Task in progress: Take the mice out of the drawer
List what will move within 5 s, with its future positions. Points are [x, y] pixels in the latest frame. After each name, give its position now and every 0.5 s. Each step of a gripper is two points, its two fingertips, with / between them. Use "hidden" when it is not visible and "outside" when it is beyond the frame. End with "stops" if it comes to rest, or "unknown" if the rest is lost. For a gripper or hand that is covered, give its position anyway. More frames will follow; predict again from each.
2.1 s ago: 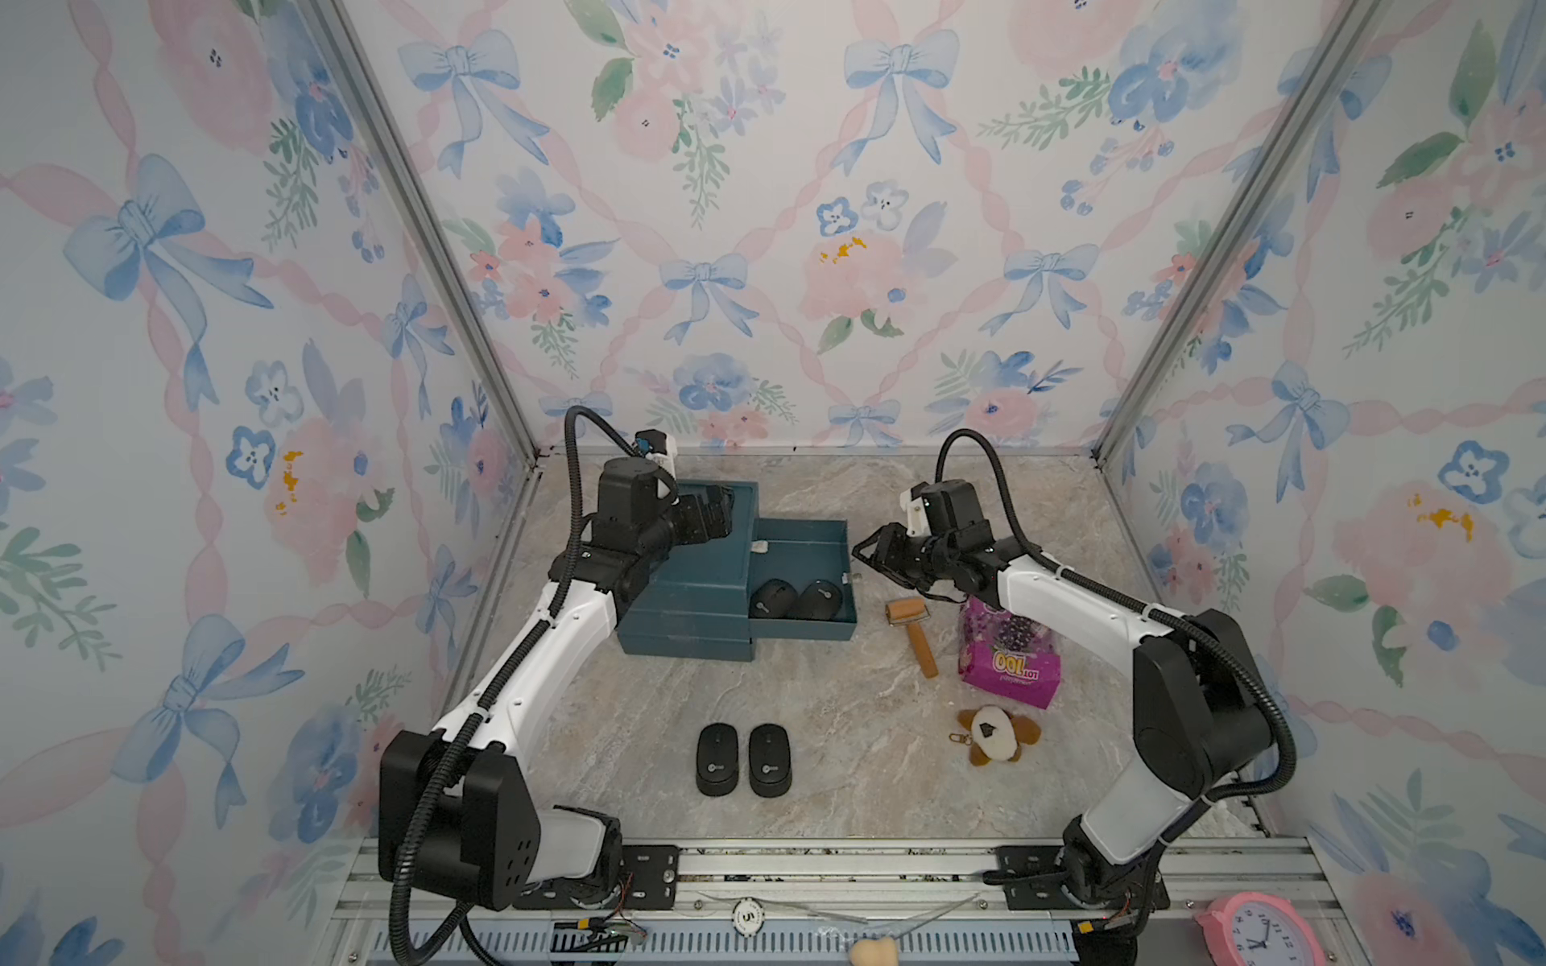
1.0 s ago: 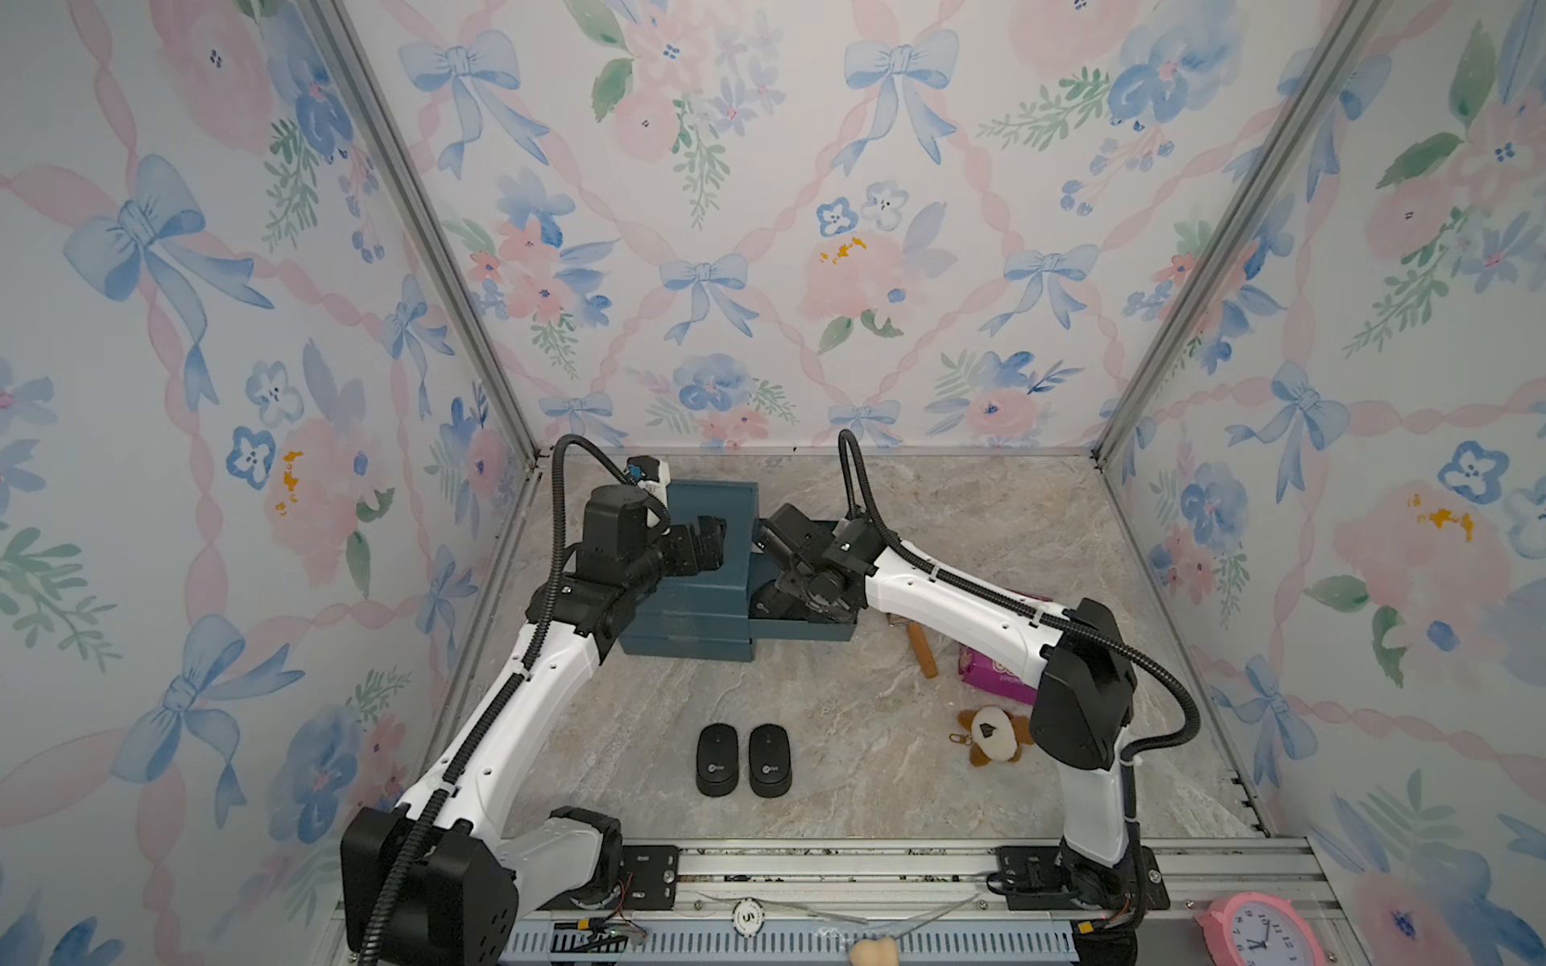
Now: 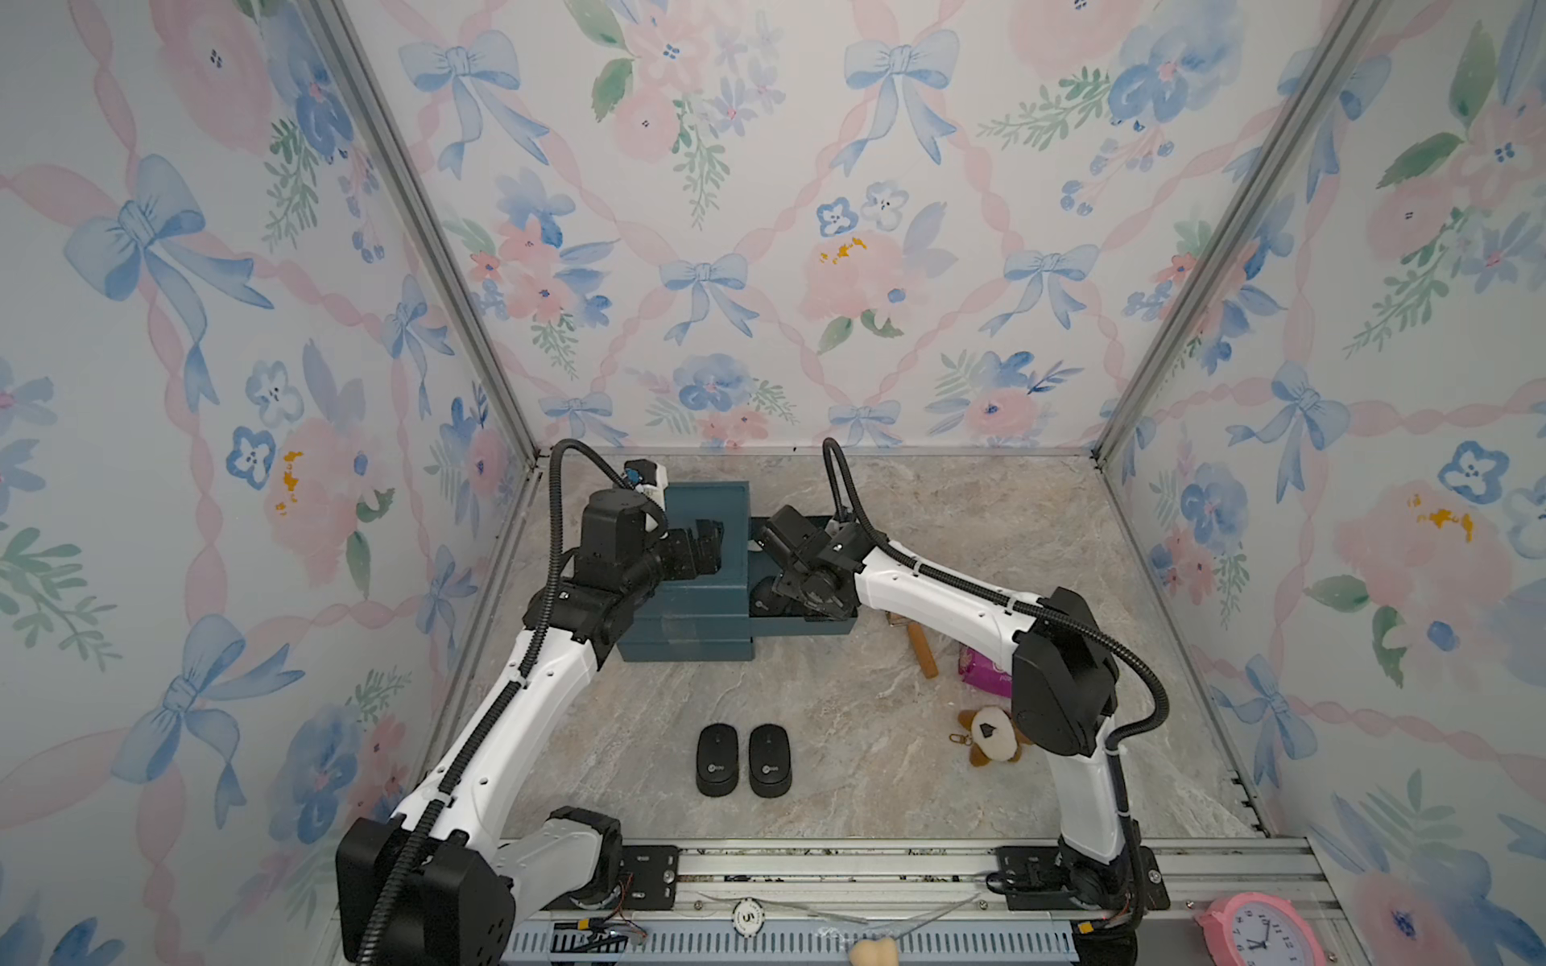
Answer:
dark gray mouse: [814, 597] [812, 592] [824, 570] [875, 649] [837, 726] [816, 756] stops
left gripper: [720, 524]/[717, 570] [720, 522]/[717, 568] [720, 522]/[718, 568] [728, 530]/[722, 576] [731, 553]/[719, 599] [731, 558]/[718, 603] [729, 550]/[719, 594] [728, 542]/[720, 586] [736, 514]/[730, 557] [746, 487]/[742, 530] [745, 485]/[741, 529]
right gripper: [792, 594]/[826, 606] [792, 589]/[829, 599] [804, 570]/[841, 577] [854, 645]/[894, 656] [814, 721]/[856, 734] [800, 715]/[834, 733] [812, 654]/[831, 679] [824, 594]/[827, 625] [798, 553]/[795, 589] [764, 559]/[758, 596] [767, 567]/[764, 600]

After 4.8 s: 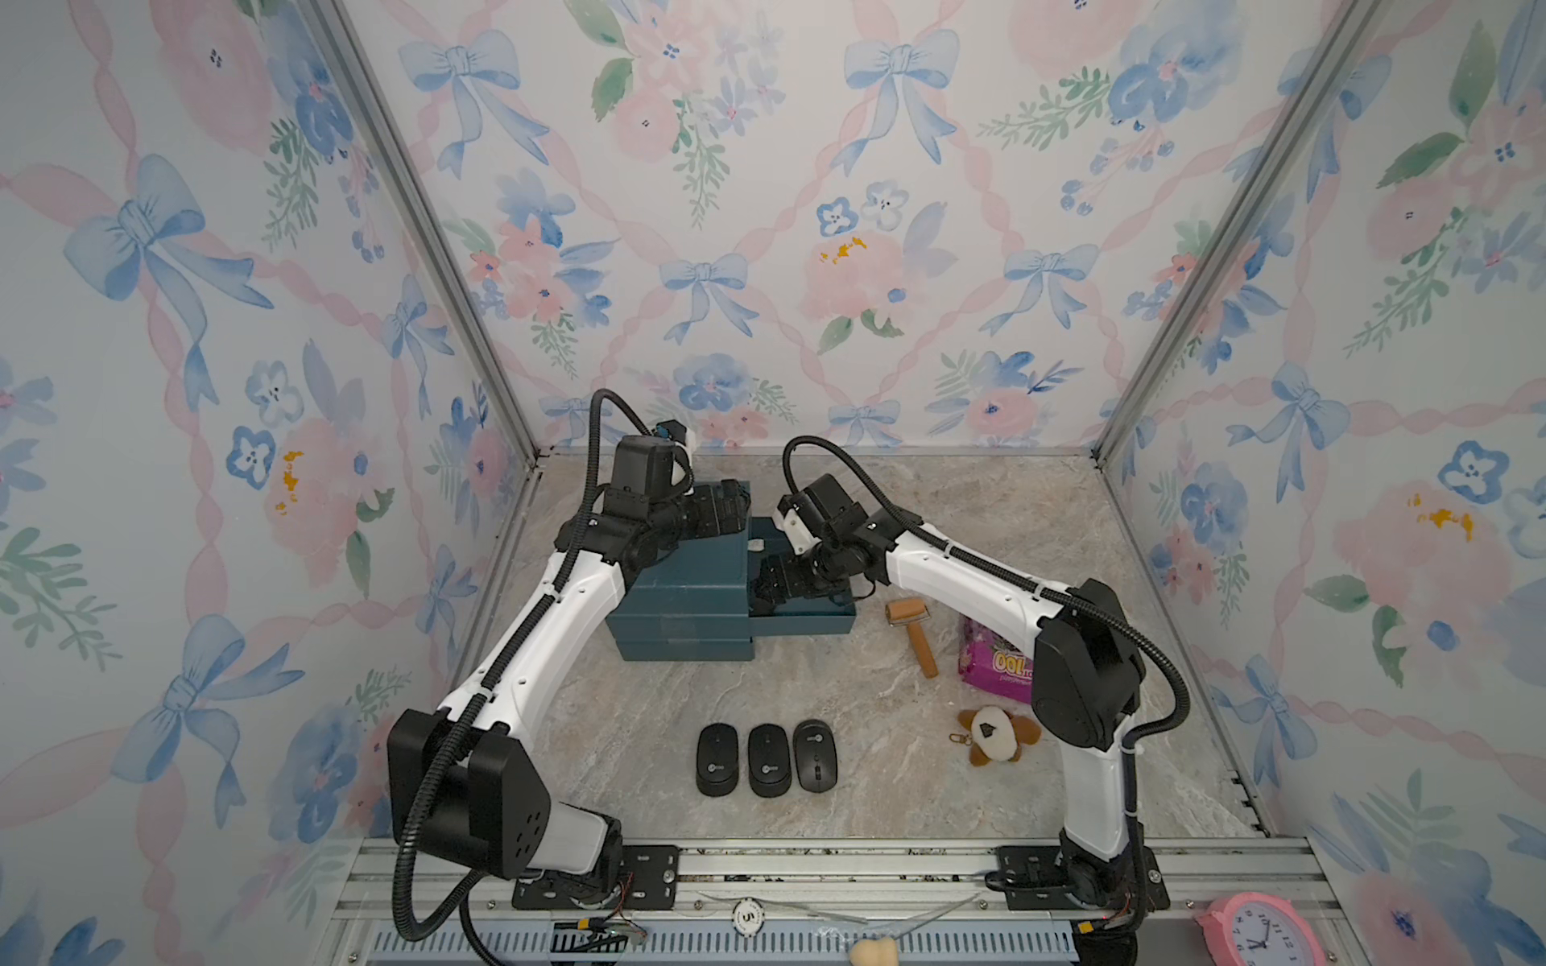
right gripper: [766, 568]/[761, 601] [769, 566]/[770, 599] [773, 563]/[778, 595] [777, 554]/[794, 580] [771, 561]/[788, 590] [780, 570]/[799, 597] stops

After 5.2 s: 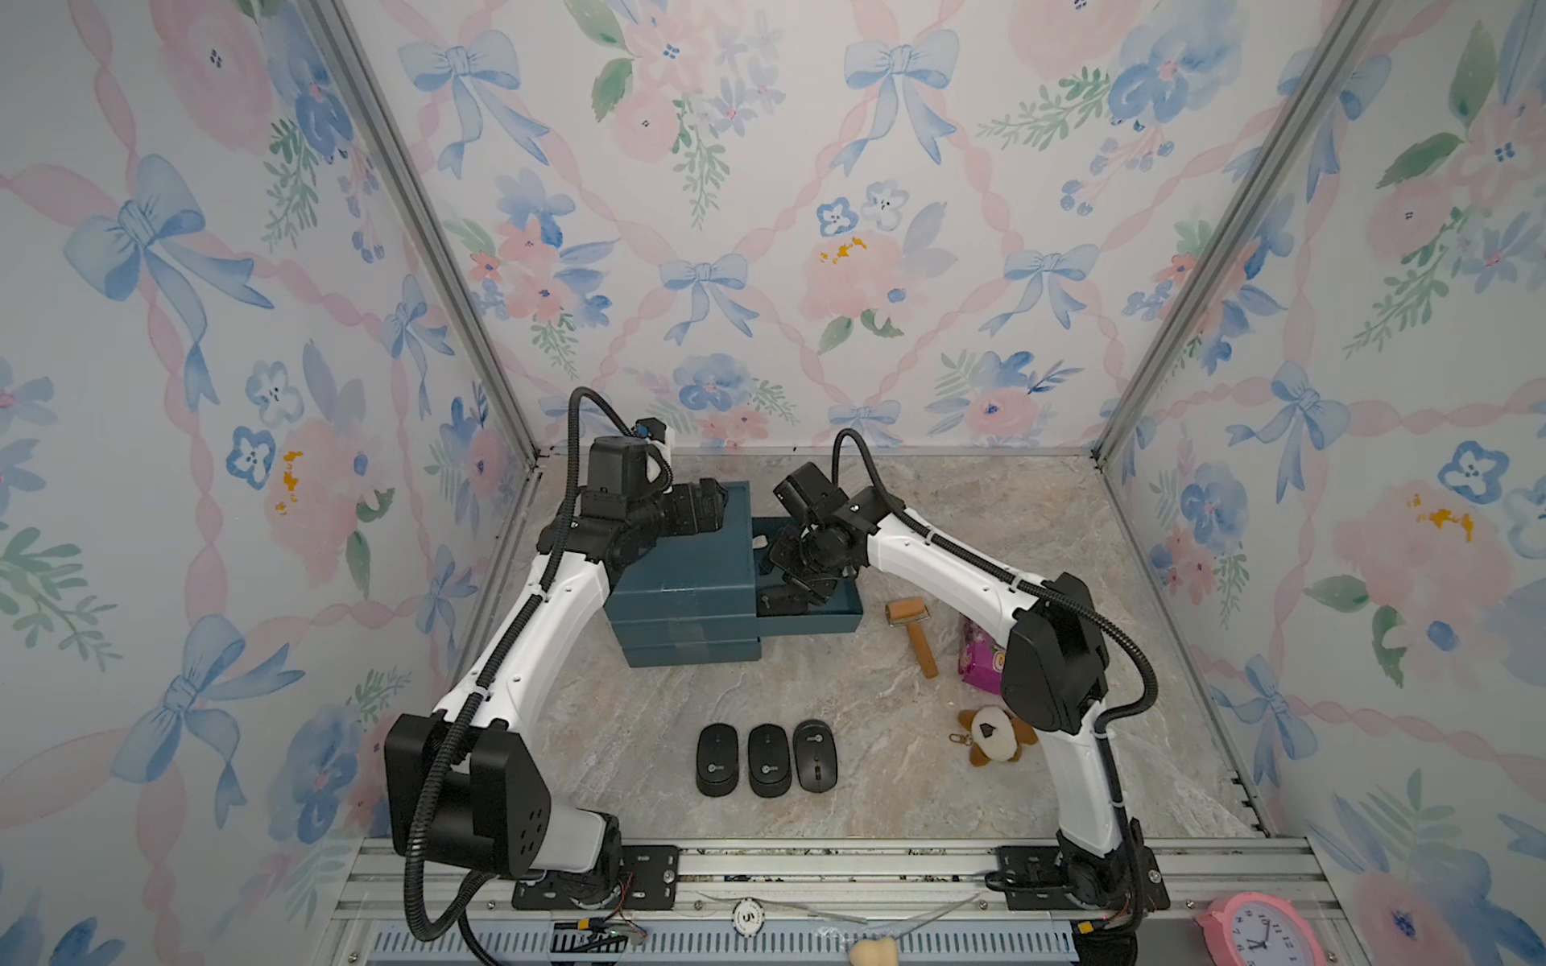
black mouse: [785, 599] [783, 594] [781, 594] [776, 592] [775, 592] [775, 589] [792, 568] [862, 582] [894, 744] [874, 749] [858, 753]
left gripper: [722, 483]/[717, 529] [720, 481]/[717, 526] [720, 478]/[717, 522] [718, 480]/[715, 526] [715, 483]/[713, 529] [713, 488]/[710, 531] [708, 502]/[705, 546] [708, 510]/[703, 555] [717, 522]/[713, 568] stops
right gripper: [773, 568]/[807, 597] [773, 563]/[807, 592] [771, 575]/[807, 600] [762, 573]/[796, 595] [761, 581]/[795, 594] [761, 580]/[795, 592] [773, 558]/[812, 568] [843, 572]/[882, 582] [872, 734]/[916, 746] [852, 741]/[897, 750] [843, 725]/[883, 736]

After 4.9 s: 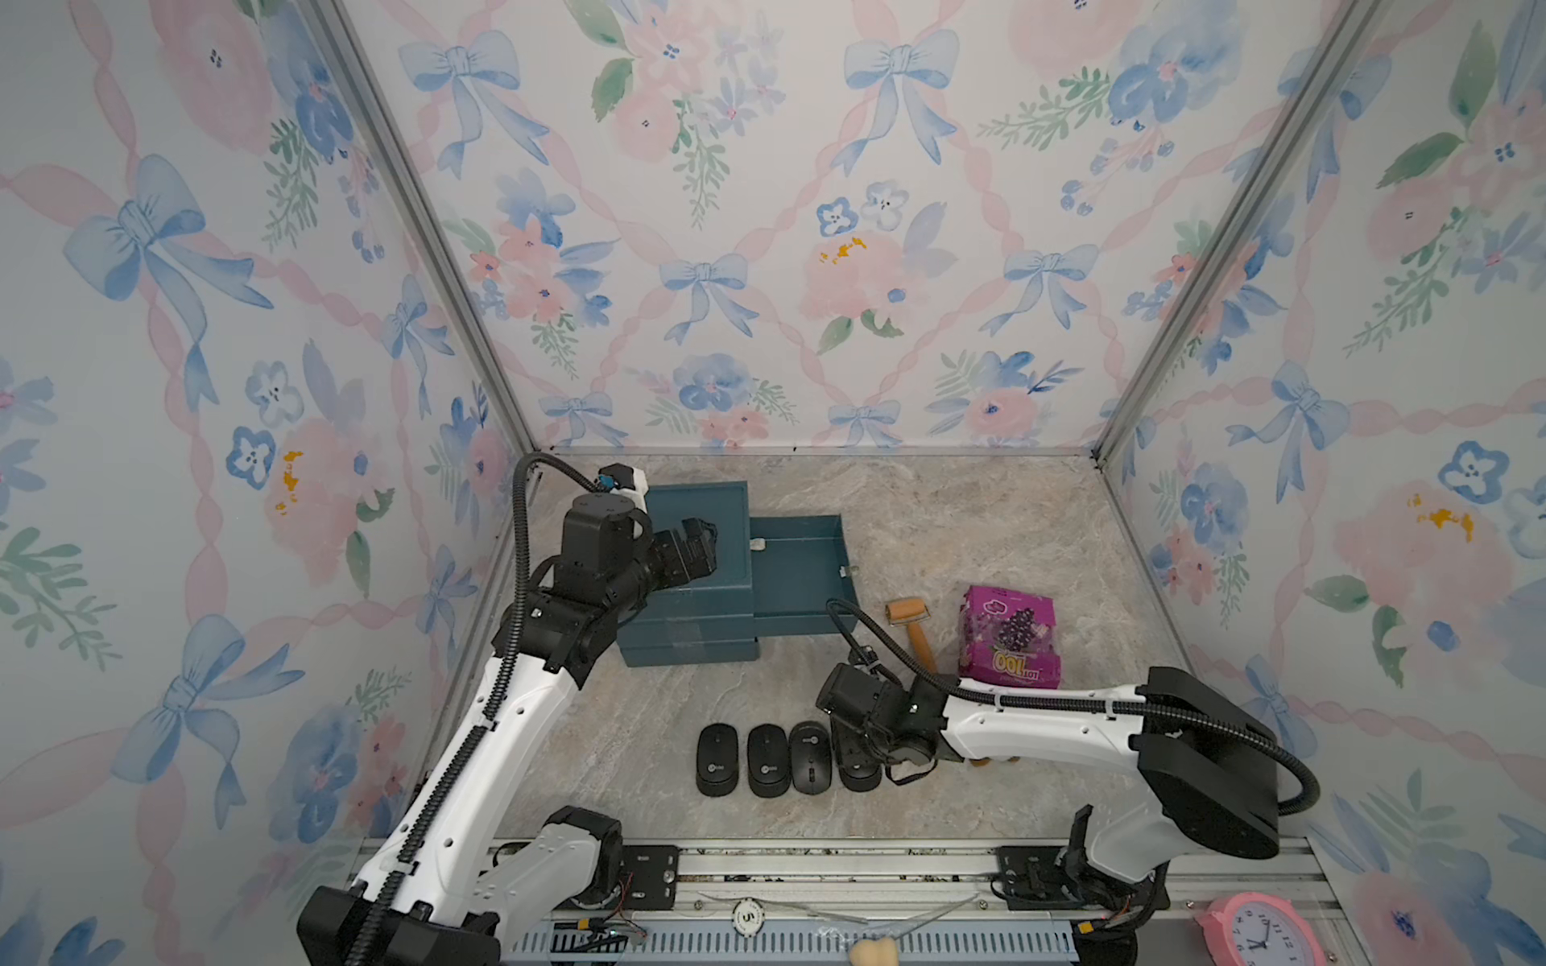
teal drawer cabinet: [684, 575] [684, 575] [684, 575] [687, 574] [694, 573] [701, 571] [702, 564] [695, 549] stops
left gripper: [715, 526]/[710, 572] [685, 511]/[685, 557] [662, 507]/[664, 552] [658, 515]/[661, 559] [668, 518]/[669, 560] [678, 520]/[678, 562] [682, 514]/[682, 555] [677, 494]/[679, 535] [733, 491]/[728, 534] [790, 495]/[778, 539] [790, 502]/[779, 546]
right gripper: [836, 746]/[882, 753] [874, 641]/[888, 667] [892, 574]/[888, 612] [874, 569]/[869, 606] [841, 567]/[837, 604] [809, 564]/[804, 602] [786, 554]/[781, 592] [777, 531]/[772, 570] [789, 524]/[779, 557] [800, 523]/[786, 549] [788, 540]/[781, 560]

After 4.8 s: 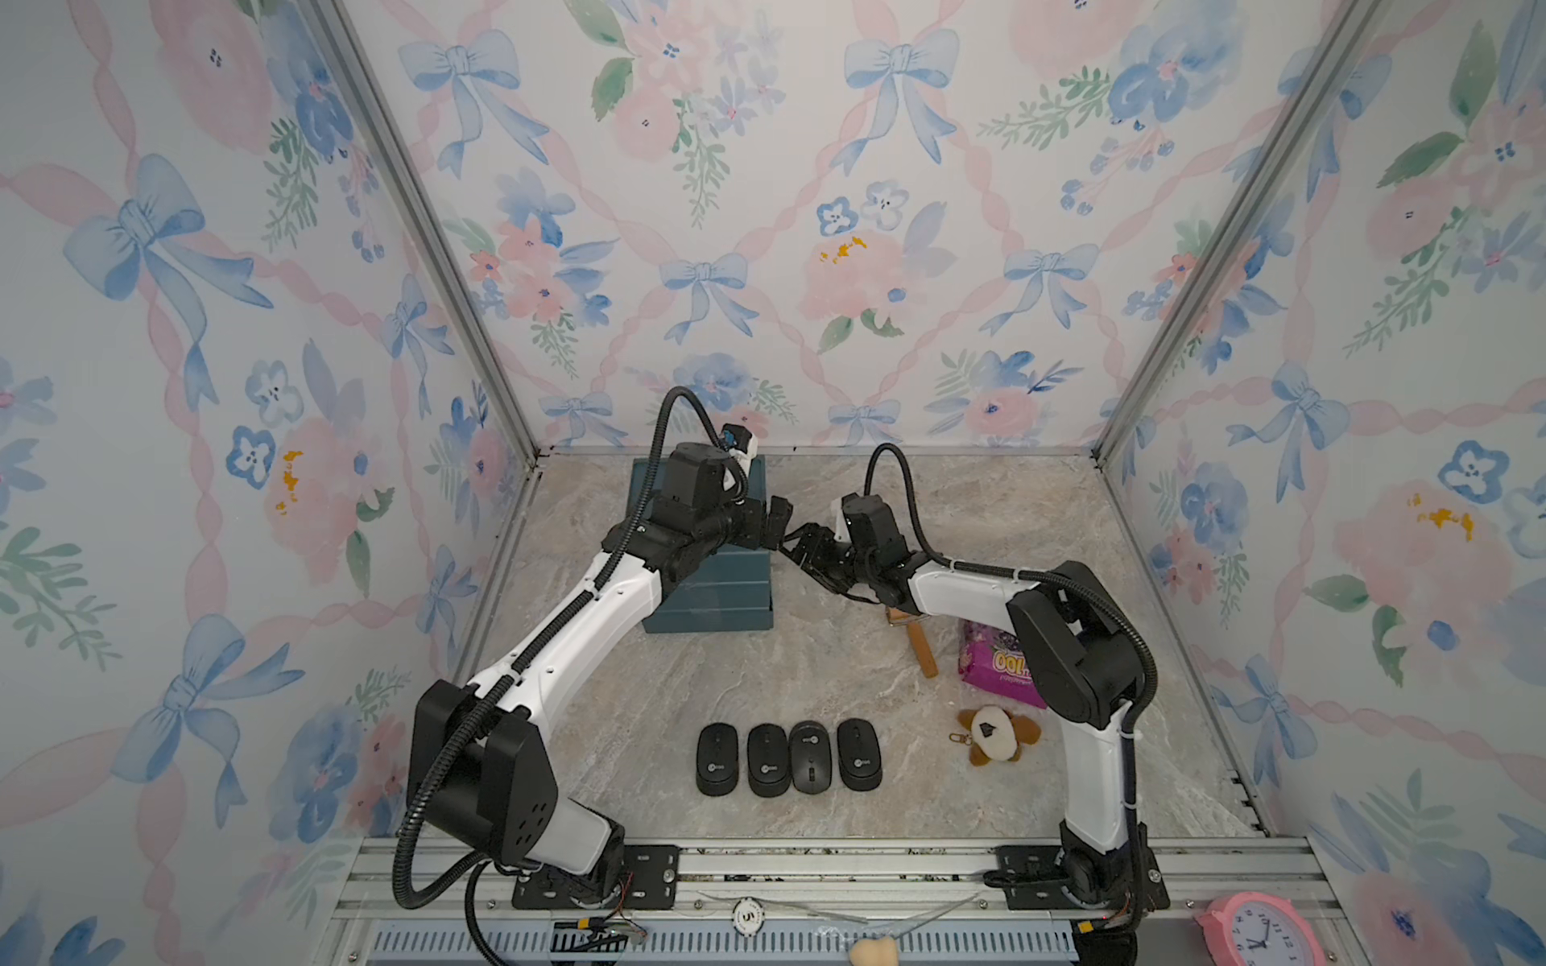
teal drawer: hidden hidden hidden [725, 575] [800, 572] [814, 570] stops
left gripper: [790, 502]/[778, 546] [790, 502]/[780, 546] [788, 497]/[778, 543] [775, 493]/[773, 536] [768, 488]/[766, 531] [768, 488]/[766, 531] [760, 490]/[757, 533] [748, 493]/[746, 537] stops
right gripper: [792, 529]/[783, 553] [780, 555]/[778, 570] [773, 565]/[773, 570] [778, 565]/[778, 570] [848, 560]/[848, 565] [871, 539]/[862, 552] [854, 527]/[843, 559] [830, 527]/[824, 573] [845, 520]/[849, 557] [807, 565]/[837, 595] [805, 579]/[846, 602]

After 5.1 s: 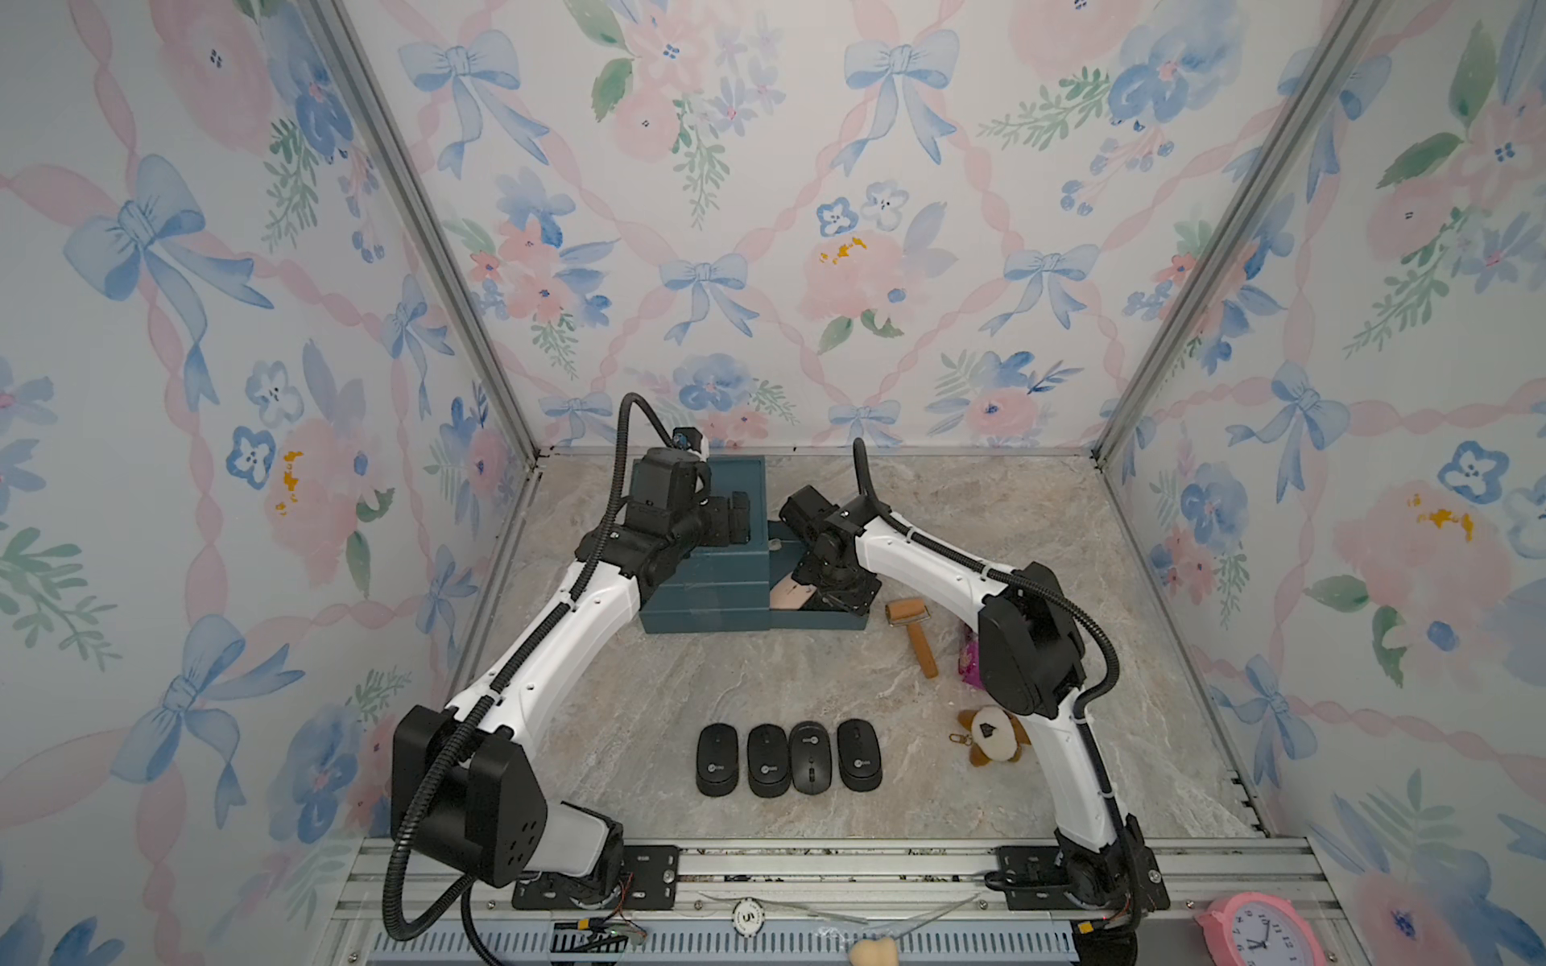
black mouse: [829, 597] [828, 597] [827, 597] [826, 597] [823, 595] [819, 592] [819, 589] [824, 580] [880, 598] [945, 712] [940, 731]
right gripper: [804, 582]/[848, 604] [805, 586]/[848, 603] [806, 590]/[848, 602] [805, 592]/[846, 603] [802, 592]/[843, 602] [797, 592]/[838, 597] [800, 589]/[838, 594] [804, 577]/[843, 582] [861, 595]/[902, 598] [923, 709]/[967, 712] [919, 726]/[964, 731]

